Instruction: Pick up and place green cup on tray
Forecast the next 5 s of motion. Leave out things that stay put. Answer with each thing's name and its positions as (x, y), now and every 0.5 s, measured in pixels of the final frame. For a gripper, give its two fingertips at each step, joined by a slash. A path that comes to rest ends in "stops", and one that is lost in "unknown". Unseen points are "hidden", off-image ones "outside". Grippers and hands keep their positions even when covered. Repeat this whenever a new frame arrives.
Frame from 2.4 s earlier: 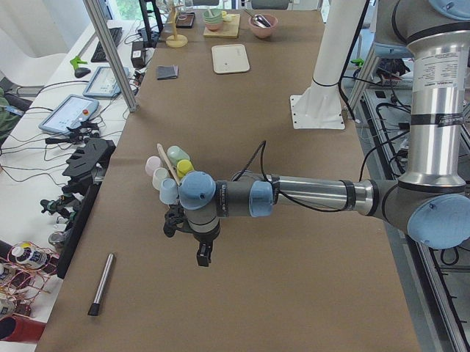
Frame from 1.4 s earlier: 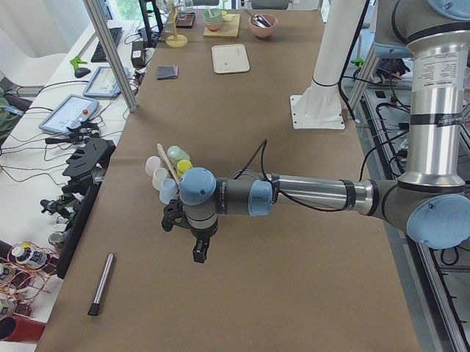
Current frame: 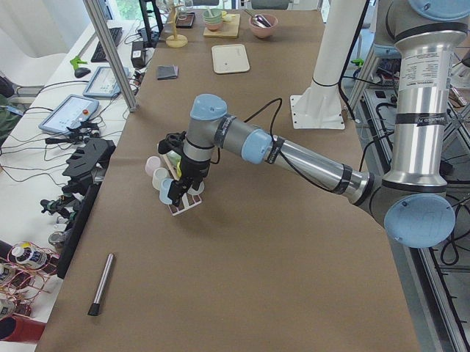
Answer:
robot's left gripper: (176, 206)/(194, 191) (175, 174)/(195, 170) (173, 149)/(194, 153) (170, 138)/(190, 148) (174, 136)/(192, 148) (176, 138)/(190, 150) (173, 142)/(186, 153) (170, 147)/(182, 158) (168, 152)/(180, 162) stops
robot's right gripper: (242, 7)/(242, 1) (242, 7)/(241, 1) (238, 3)/outside (236, 7)/(235, 1) (231, 20)/(230, 14) (231, 29)/(230, 22) (229, 39)/(228, 32) (230, 46)/(230, 40) (230, 49)/(230, 44) (231, 49)/(231, 48) (230, 48)/(230, 48)

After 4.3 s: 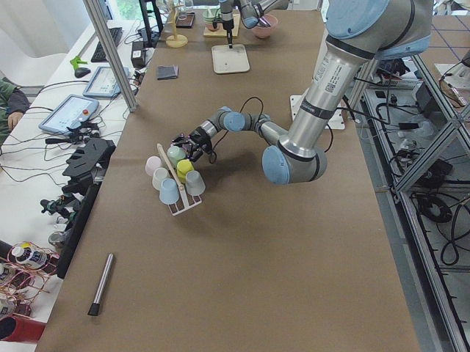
green cup: (178, 155) (178, 155) (178, 155) (178, 155) (177, 155) (176, 154) (175, 154) (174, 153) (174, 151) (174, 145) (175, 136)
cream rectangular tray: (231, 59) (229, 60) (226, 65) (220, 76) (221, 86) (227, 96) (232, 104) (240, 105) (244, 106) stops
robot's left gripper: (169, 153)/(180, 164) (169, 152)/(180, 163) (170, 153)/(181, 164) (170, 155)/(180, 166) (170, 155)/(180, 166) (170, 157)/(177, 165) (169, 156)/(177, 164) (169, 156)/(176, 164) (169, 154)/(175, 163) (169, 149)/(175, 157) (168, 139)/(173, 147)
robot's right gripper: (230, 49)/(230, 47) (231, 48)/(231, 48) (228, 47)/(228, 47) (222, 56)/(222, 56) (223, 76)/(223, 75) (225, 86)/(225, 86) (235, 89)/(235, 88) (243, 90)/(243, 89) (244, 91)/(244, 91) (243, 91)/(243, 90) (236, 88)/(237, 83)

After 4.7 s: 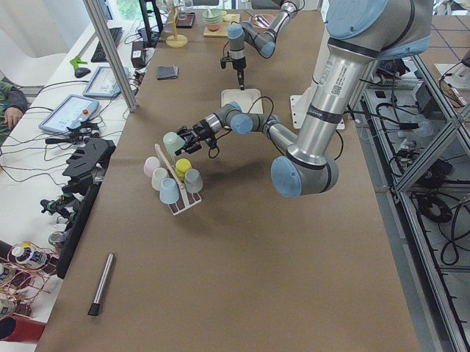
green cup: (174, 142) (175, 131) (176, 120) (179, 109) (191, 103) (202, 96) (216, 91) (231, 87) (234, 90) (234, 94) (236, 97)
robot's left gripper: (169, 145)/(175, 154) (167, 133)/(172, 142) (169, 123)/(175, 133) (175, 109)/(180, 121) (184, 97)/(189, 110) (197, 86)/(205, 98) (216, 85)/(226, 90) (226, 82)/(237, 81) (229, 86)/(240, 83) (230, 90)/(241, 88) (231, 94)/(242, 92)
robot's right gripper: (241, 91)/(241, 88) (230, 79)/(233, 73) (224, 57)/(226, 50) (226, 32)/(228, 25) (232, 17)/(233, 10) (233, 11)/(233, 3) stops

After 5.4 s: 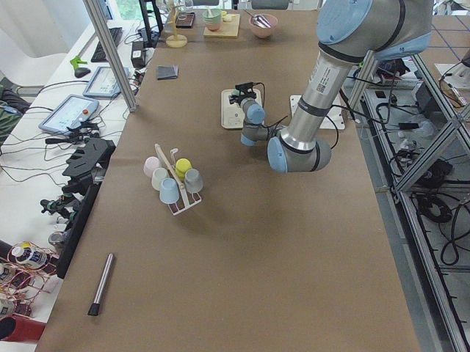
robot's left gripper: (233, 94)/(244, 92) (233, 95)/(244, 93) (233, 96)/(244, 94) (233, 96)/(245, 95) (231, 97)/(247, 96) (232, 95)/(248, 93) (232, 89)/(248, 87) (216, 87)/(232, 85) (187, 101)/(202, 104) (163, 106)/(179, 113) (145, 123)/(163, 125)

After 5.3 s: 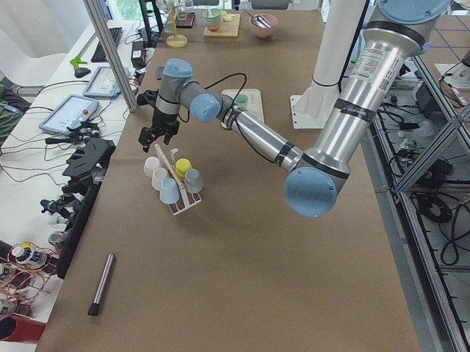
robot's left gripper: (147, 152)/(165, 145) (175, 212)/(188, 193) (210, 248)/(214, 222) (220, 252)/(221, 226) (219, 262)/(222, 235) (219, 268)/(223, 240) stops

